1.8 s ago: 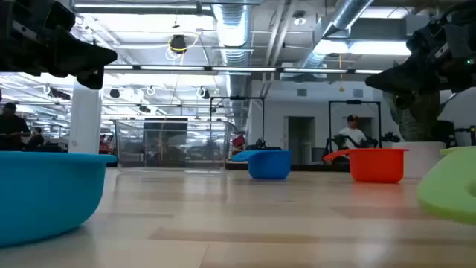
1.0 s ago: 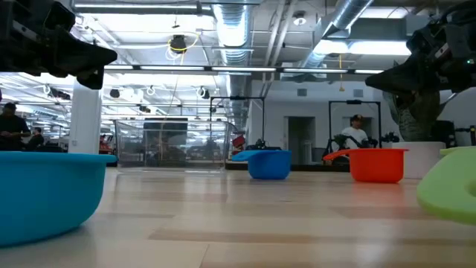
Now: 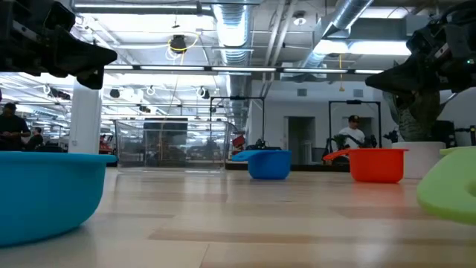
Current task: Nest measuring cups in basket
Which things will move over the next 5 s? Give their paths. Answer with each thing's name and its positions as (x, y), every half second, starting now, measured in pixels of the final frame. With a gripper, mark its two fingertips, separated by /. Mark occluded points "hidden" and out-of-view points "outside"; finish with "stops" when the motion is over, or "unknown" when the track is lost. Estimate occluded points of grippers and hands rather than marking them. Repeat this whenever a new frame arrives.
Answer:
robot's left gripper: (115, 56)/(115, 56) (115, 56)/(115, 56) (115, 56)/(115, 56) (115, 56)/(115, 56) (115, 56)/(115, 56) (115, 56)/(115, 56) (127, 43)/(127, 43) outside outside (335, 21)/(335, 21) (373, 81)/(373, 81)
robot's right gripper: (368, 84)/(367, 85) (368, 84)/(367, 85) (368, 84)/(367, 85) (368, 84)/(367, 85) (368, 84)/(367, 85) (367, 77)/(367, 79) (367, 77)/(367, 78) (367, 68)/(366, 69) (368, 55)/(367, 56) outside outside

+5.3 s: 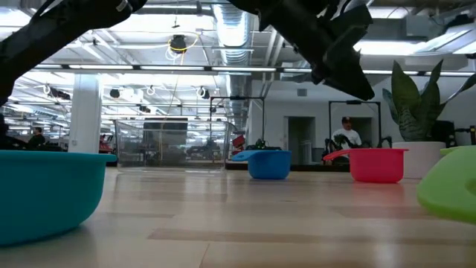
red measuring cup: (374, 165) (374, 165) (374, 165) (372, 164) (370, 163) (368, 162) (302, 117) (219, 82) (173, 118) (184, 134) (190, 137)
robot's left gripper: (368, 96)/(371, 96) (373, 109)/(376, 113) (366, 133)/(366, 140) (369, 127)/(368, 135) (373, 149)/(371, 160) (364, 159)/(363, 164) (340, 98)/(340, 98) (220, 78)/(220, 78) (177, 117)/(177, 117) (189, 136)/(189, 136) (194, 138)/(194, 138)

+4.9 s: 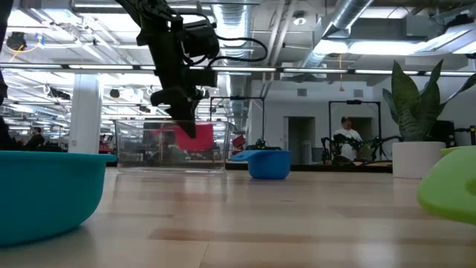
red measuring cup: (191, 136) (187, 139) (181, 157) stops
robot's left gripper: (194, 137)/(194, 137) (191, 139)/(191, 139) (184, 148)/(183, 149) (192, 129)/(191, 129) (206, 76)/(204, 64) (136, 54)/(129, 47) (129, 67)/(125, 60) (127, 71)/(123, 64) (131, 69)/(127, 62) stops
robot's right gripper: outside outside outside outside outside (313, 1)/(313, 2) (276, 61)/(277, 61) (271, 124)/(271, 124) (273, 137)/(267, 137) (278, 155)/(270, 151) (279, 155)/(270, 152)

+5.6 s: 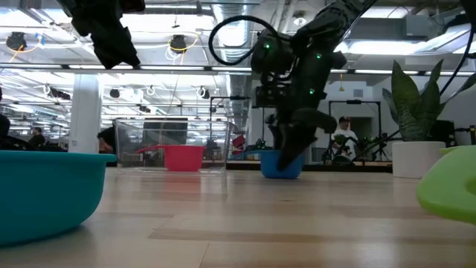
blue measuring cup: (279, 163) (248, 82) (217, 2) (200, 45) (183, 89) (181, 109) (182, 123) (179, 127) (180, 128) (182, 129) (181, 145)
robot's left gripper: (138, 63)/(135, 55) (141, 63)/(138, 56) (118, 70)/(113, 63) (120, 66)/(115, 60) (117, 67)/(113, 61) (117, 67)/(113, 61) (118, 66)/(114, 60) stops
robot's right gripper: (277, 171)/(273, 169) (278, 130)/(278, 130) outside (170, 25)/(170, 25) (169, 87)/(169, 88) (176, 105)/(176, 105) (179, 131)/(179, 131) (180, 130)/(179, 130) (181, 131)/(180, 130) stops

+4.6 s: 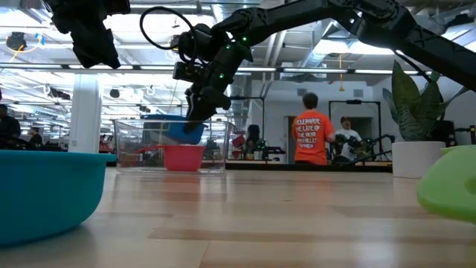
blue measuring cup: (182, 130) (180, 150) (179, 154) (179, 154) (179, 154) (179, 154) (179, 154) (179, 154) (179, 154) (184, 154) (185, 154)
robot's left gripper: (119, 65)/(116, 58) (118, 65)/(116, 58) (118, 66)/(115, 59) (130, 66)/(128, 61) (158, 53)/(160, 48) (174, 83)/(175, 83) (158, 123)/(158, 123) (163, 131)/(163, 131) (161, 141)/(161, 141) (160, 142)/(160, 142) (153, 144)/(153, 144)
robot's right gripper: (184, 133)/(182, 132) (184, 133)/(182, 129) (199, 84)/(199, 82) outside/(293, 0) (345, 14)/(346, 20) (333, 25)/(332, 34) (330, 30)/(329, 39) (330, 33)/(329, 41) (331, 36)/(330, 44) (333, 42)/(332, 50) (334, 45)/(333, 53)

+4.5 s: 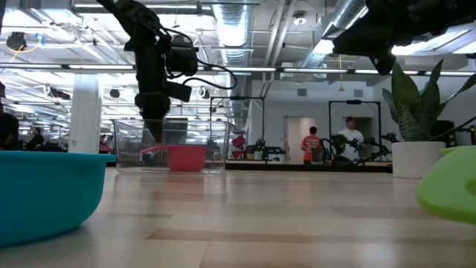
robot's left gripper: (160, 142)/(160, 142) (153, 144)/(153, 144) (156, 145)/(156, 145) (168, 131)/(168, 131) (204, 35)/(204, 35) (167, 52)/(167, 52) (145, 59)/(145, 59) (157, 54)/(157, 54) (173, 55)/(173, 55) (200, 52)/(200, 52) (201, 54)/(201, 53)
robot's right gripper: (333, 42)/(332, 50) (334, 45)/(333, 53) (335, 46)/(335, 54) (337, 48)/(336, 55) (345, 43)/(342, 52) (467, 60)/(464, 65) outside outside outside outside outside

